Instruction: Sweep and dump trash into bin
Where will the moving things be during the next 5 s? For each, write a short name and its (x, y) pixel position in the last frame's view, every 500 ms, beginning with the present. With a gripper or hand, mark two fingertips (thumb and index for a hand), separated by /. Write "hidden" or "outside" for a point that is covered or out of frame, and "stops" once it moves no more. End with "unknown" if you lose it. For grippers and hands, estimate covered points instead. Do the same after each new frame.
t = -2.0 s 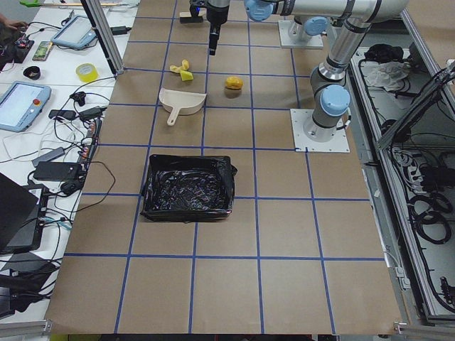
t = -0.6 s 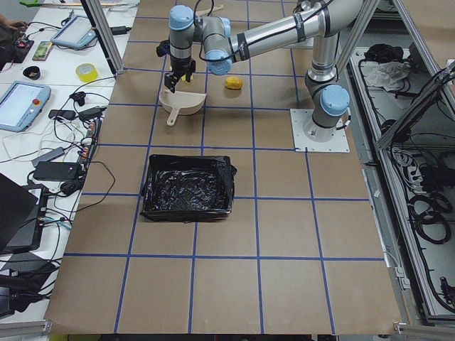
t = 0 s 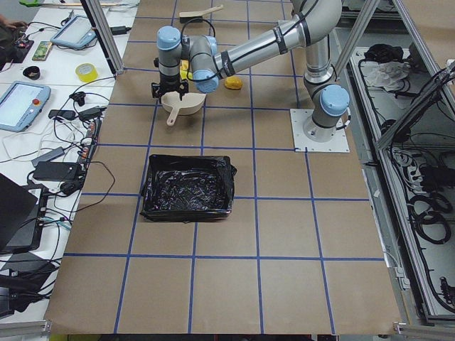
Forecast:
hand brush with black bristles: (196, 15) (196, 15) (196, 15) (196, 15) (196, 16) (194, 24) (192, 32) (191, 44) (192, 59) (192, 74) (199, 85)
yellow sponge wedge: (186, 75) hidden hidden hidden hidden hidden hidden hidden hidden (184, 84) (181, 95)
robot's left gripper: (162, 102)/(181, 100) (161, 110)/(179, 111) (162, 115)/(179, 116) (165, 117)/(180, 117) (170, 118)/(177, 119) (170, 116)/(177, 117) (171, 116)/(178, 116) (172, 114)/(179, 114) stops
robot's right gripper: outside (212, 8)/outside (217, 15)/(213, 7) (216, 14)/(214, 10) (215, 13)/(214, 11) (213, 13)/(212, 10) (211, 28)/(211, 25) (210, 50)/(210, 47) (210, 66)/(211, 63) (213, 82)/(214, 79) (217, 91)/(218, 88)

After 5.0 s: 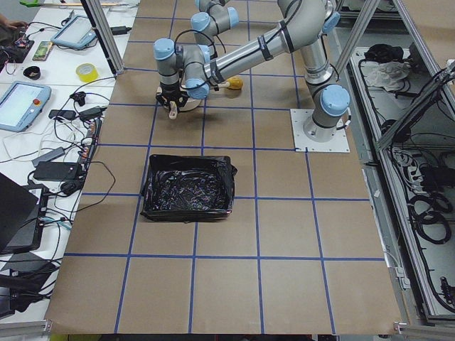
beige dustpan: (178, 98) (181, 100) (184, 102) (190, 103) (206, 103) (219, 104) (221, 103) (223, 103) (221, 102) (212, 103) (201, 104)
hand brush with black bristles: (199, 85) (213, 75) (227, 65) (238, 59) (242, 67) (243, 75) (235, 84) (229, 88) (224, 83) (213, 60) (201, 36)
yellow sponge wedge: (181, 95) hidden hidden hidden hidden (217, 104) (220, 104) (222, 104) (221, 104) (211, 105) (201, 107)
orange potato-shaped lump: (234, 83) (234, 83) (234, 83) (234, 83) (234, 83) (233, 85) (230, 93) (227, 99) (226, 99) (215, 99) (203, 99)
robot's left gripper: (172, 112)/(179, 112) (172, 111)/(179, 112) (174, 114)/(181, 114) (183, 118)/(190, 118) (205, 117)/(212, 118) (216, 117)/(222, 117) (219, 116)/(226, 116) (220, 116)/(226, 116) (218, 116)/(225, 116) (217, 115)/(223, 115) (212, 118)/(219, 117)
robot's right gripper: (217, 91)/(218, 88) (220, 66)/(220, 62) (245, 53)/(246, 49) (265, 63)/(267, 59) (271, 67)/(272, 63) (266, 77)/(267, 74) (255, 89)/(257, 85) (255, 93)/(255, 90) (250, 85)/(250, 81) (238, 59)/(238, 56) (216, 28)/(216, 25)

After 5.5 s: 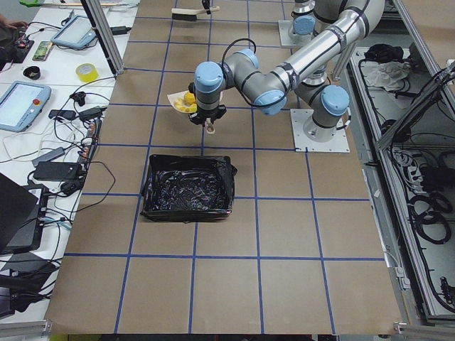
beige dustpan: (192, 104) (190, 141) (189, 177) (196, 184) (202, 191) (196, 188) (190, 185) (184, 178) (180, 170) (175, 160) (170, 127)
curved pale yellow food piece: (181, 107) (179, 146) (177, 184) (181, 185) (185, 185) hidden hidden hidden hidden (194, 184) (194, 184)
yellow sponge wedge: (192, 109) (195, 145) (198, 181) (199, 185) (199, 190) hidden hidden hidden hidden (177, 206) (177, 206)
orange potato-shaped lump: (192, 98) (191, 134) (190, 168) (199, 175) (208, 182) (210, 182) (213, 182) stops
person's hand: (22, 26)/(28, 25) (22, 26)/(28, 25) (22, 26)/(28, 25) (22, 26)/(28, 25) (22, 26)/(28, 25) (22, 26)/(28, 25) (22, 26)/(28, 25) (26, 29)/(30, 30) (34, 34)/(33, 39) (41, 39)/(37, 47) (41, 28)/(46, 29)
robot's left gripper: (204, 125)/(211, 123) (208, 158)/(216, 153) (217, 199)/(224, 194) (208, 204)/(217, 200) (199, 207)/(210, 205) (186, 199)/(196, 199) (172, 181)/(183, 182) (172, 169)/(182, 170) (165, 180)/(176, 183) (163, 166)/(173, 169) (160, 144)/(170, 147)
robot's right gripper: (210, 15)/(210, 12) (208, 12)/(209, 10) (210, 13)/(210, 10) (210, 14)/(210, 12) (210, 15)/(210, 9) (206, 11)/(207, 3) outside outside outside outside outside

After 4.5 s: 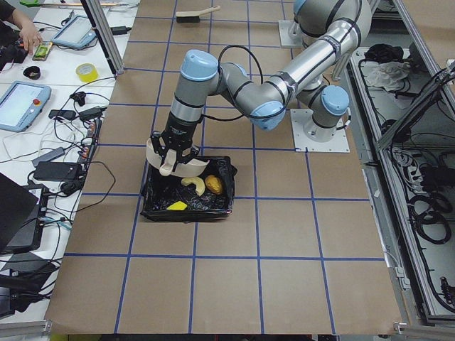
beige dustpan: (176, 162) (170, 129) (167, 110) (166, 96) (171, 98) (174, 102) (176, 103) stops
person's hand: (41, 40)/(36, 48) (41, 28)/(45, 30) (42, 28)/(48, 28) (44, 29)/(47, 30) (46, 29)/(40, 39) (47, 29)/(41, 40) (47, 30)/(41, 41) (47, 31)/(42, 41) (47, 32)/(42, 42) (46, 38)/(41, 47) (47, 41)/(41, 50)
robot's left gripper: (163, 167)/(173, 170) (161, 145)/(170, 148) (159, 127)/(167, 128) (161, 115)/(169, 115) (165, 114)/(172, 115) (168, 118)/(174, 118) (169, 119)/(175, 119) (171, 117)/(178, 118) (165, 107)/(184, 107) (170, 93)/(189, 89) (175, 85)/(193, 77)

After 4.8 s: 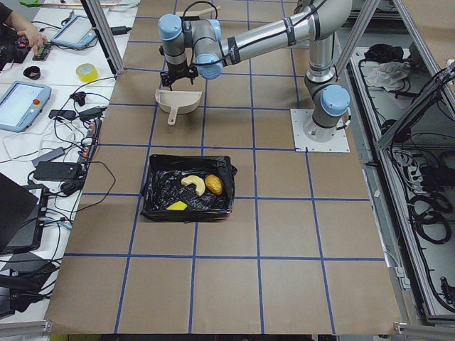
person's hand: (46, 41)/(41, 50) (47, 41)/(42, 50) (48, 41)/(42, 50) (48, 41)/(43, 50) (48, 42)/(42, 51) (48, 40)/(42, 49) (49, 32)/(44, 38) (49, 29)/(45, 34) stops
robot's left gripper: (172, 90)/(191, 83) (176, 83)/(193, 73) (181, 82)/(194, 69) (187, 83)/(195, 68) (193, 83)/(199, 69) (194, 80)/(200, 65) (197, 69)/(202, 56) (200, 63)/(205, 50) (201, 63)/(205, 49) stops

